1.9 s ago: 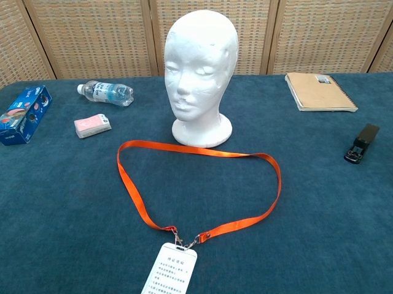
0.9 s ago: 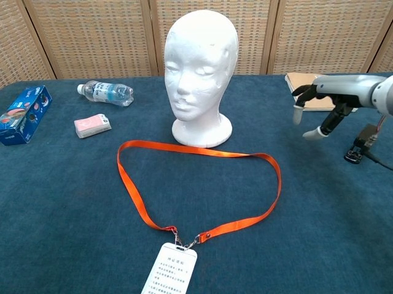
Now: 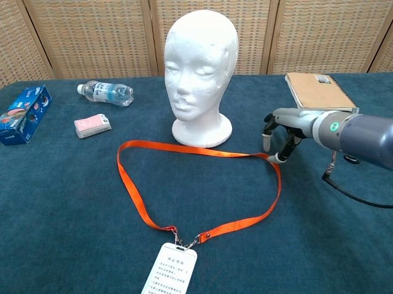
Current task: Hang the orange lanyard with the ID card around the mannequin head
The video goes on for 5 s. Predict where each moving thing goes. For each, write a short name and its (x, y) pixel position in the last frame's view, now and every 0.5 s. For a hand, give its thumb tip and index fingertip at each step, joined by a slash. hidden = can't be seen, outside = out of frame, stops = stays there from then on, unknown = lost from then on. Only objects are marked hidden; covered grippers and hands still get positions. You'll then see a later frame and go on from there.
orange lanyard with ID card: (186, 222) (185, 222) (185, 222) (185, 221) (185, 221) (185, 222) (185, 222) (184, 220) (180, 211) (174, 185) (192, 135)
left robot hand: outside outside outside (39, 113)/(53, 90) (107, 135)/(119, 123) (128, 144)/(137, 136) (134, 148)/(137, 143) (130, 140)/(132, 137) (118, 120)/(121, 117) (106, 65)/(110, 61) (105, 22)/(109, 21)
right robot hand: (268, 159)/(266, 150) (267, 156)/(268, 154) (265, 154)/(266, 153) (264, 151)/(264, 149) (262, 151)/(263, 149) (262, 154)/(263, 151) (265, 153)/(266, 151) (260, 149)/(260, 147) (255, 131)/(255, 128) (253, 59)/(253, 55) outside

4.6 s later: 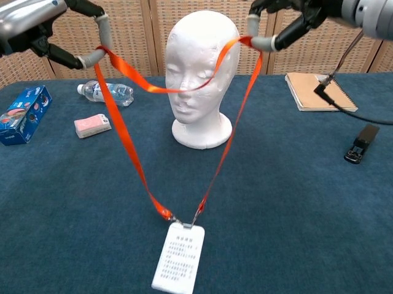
orange lanyard with ID card: (173, 179) (196, 124) (209, 101) (211, 100) (219, 124) (225, 139) stops
left robot hand: (103, 52)/(107, 48) (105, 15)/(109, 14) (119, 3)/(122, 0) (135, 13)/(137, 0) (135, 17)/(140, 0) (104, 29)/(116, 0) (63, 72)/(84, 5) (88, 127)/(130, 102) (149, 154)/(184, 135) (189, 164)/(214, 149) (202, 175)/(225, 165)
right robot hand: (252, 42)/(252, 37) outside outside (259, 5)/(258, 0) (267, 7)/(265, 0) (308, 10)/(304, 0) outside outside outside outside outside

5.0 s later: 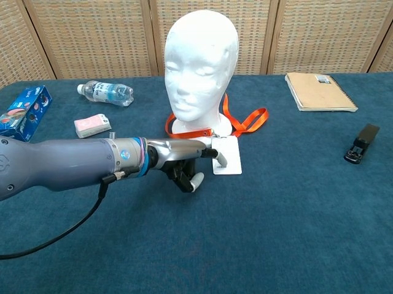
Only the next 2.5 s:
orange lanyard with ID card: (225, 140) (222, 150) (215, 162) (210, 171) stops
left robot hand: (202, 175)/(225, 165) (193, 189)/(219, 181) (179, 205)/(208, 200) (168, 215)/(201, 213) (137, 169)/(174, 160) outside

